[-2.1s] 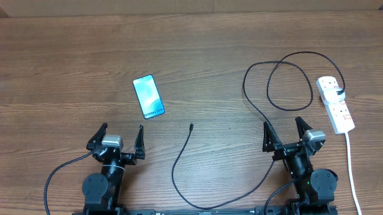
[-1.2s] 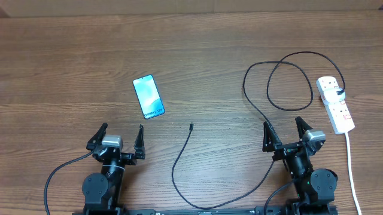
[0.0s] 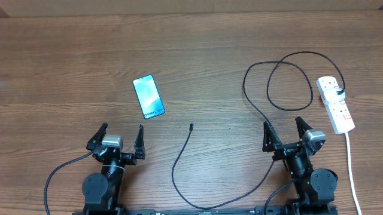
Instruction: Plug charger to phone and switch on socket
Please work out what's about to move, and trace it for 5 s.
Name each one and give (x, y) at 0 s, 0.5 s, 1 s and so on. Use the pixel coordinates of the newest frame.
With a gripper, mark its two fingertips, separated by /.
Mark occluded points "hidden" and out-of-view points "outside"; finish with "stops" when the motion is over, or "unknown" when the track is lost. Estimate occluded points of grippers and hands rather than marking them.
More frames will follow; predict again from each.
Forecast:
robot's left gripper: (108, 124)/(140, 127) (109, 125)/(140, 127) (98, 122)/(134, 127) (132, 90)/(158, 91) (159, 92)/(159, 92) (151, 93)/(151, 93) (132, 105)/(157, 94) (136, 105)/(161, 96) (137, 103)/(162, 95) (139, 101)/(163, 93) (140, 95)/(164, 87)

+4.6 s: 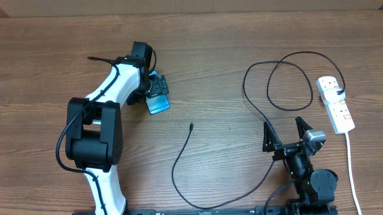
blue-screen smartphone: (154, 93) (155, 96) (155, 99) stops
robot's left gripper: (139, 100)/(163, 92) (139, 96)/(164, 88) (138, 113)/(163, 104) (144, 87)/(168, 77) (144, 103)/(169, 94) (143, 106)/(168, 98) (143, 106)/(168, 98) (143, 105)/(168, 97) (143, 105)/(168, 97) (144, 105)/(167, 97) (144, 115)/(169, 107)

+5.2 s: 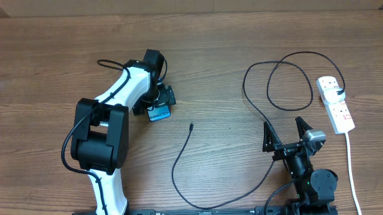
blue-screen smartphone: (156, 100) (154, 104) (156, 122) stops
robot's left gripper: (144, 112)/(169, 104) (143, 102)/(160, 96) (143, 120)/(168, 112) (144, 124)/(170, 118) (144, 125)/(170, 118) (144, 124)/(170, 118) (144, 124)/(169, 118) (145, 124)/(168, 118) (143, 123)/(165, 116) stops

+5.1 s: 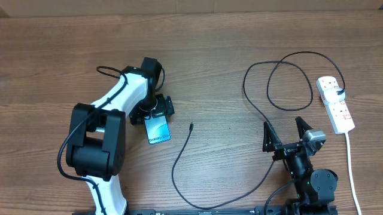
blue-screen smartphone: (156, 122) (156, 122) (155, 122) (155, 122) (176, 124) (177, 122) (178, 114) (178, 106) (176, 100) (170, 99) (162, 103)
robot's left gripper: (142, 123)/(168, 116) (142, 122)/(168, 116) (144, 122)/(166, 117) (146, 122)/(164, 116) (168, 125)/(182, 116) (169, 124)/(183, 115) (169, 124)/(183, 115) (171, 123)/(186, 111) (180, 99)/(179, 93) (178, 94)/(178, 94) (166, 100)/(166, 100)
robot's right gripper: (268, 123)/(297, 118) (268, 123)/(297, 118) (268, 123)/(297, 118) (268, 123)/(297, 118) (255, 130)/(279, 123) (213, 114)/(227, 112) (175, 132)/(187, 127) (178, 127)/(178, 127) (175, 109)/(175, 109) (167, 105)/(176, 108) (191, 102)/(214, 109)

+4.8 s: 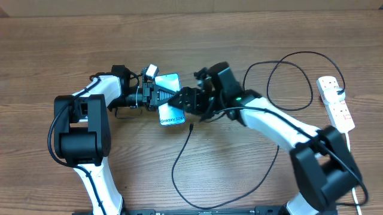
blue-screen smartphone: (170, 99) (154, 106) (153, 103) (153, 102) (153, 102) (153, 102) (153, 102) (153, 102) (152, 100) (151, 93) (150, 87)
robot's left gripper: (177, 95)/(177, 95) (160, 105)/(160, 105) (158, 99)/(158, 99) (158, 99)/(158, 99) (158, 99)/(158, 99) (158, 99)/(158, 99) (158, 99)/(158, 99) (158, 99)/(158, 99) (158, 98)/(158, 98) (159, 89)/(159, 89) (157, 81)/(157, 81)
robot's right gripper: (172, 103)/(189, 108) (195, 120)/(203, 121) (192, 131)/(200, 132) (191, 130)/(196, 131) (196, 129)/(196, 129) (195, 130)/(198, 130) (198, 131)/(198, 131) (202, 124)/(206, 126) (202, 123)/(202, 123) (184, 133)/(184, 133) (167, 129)/(167, 129)

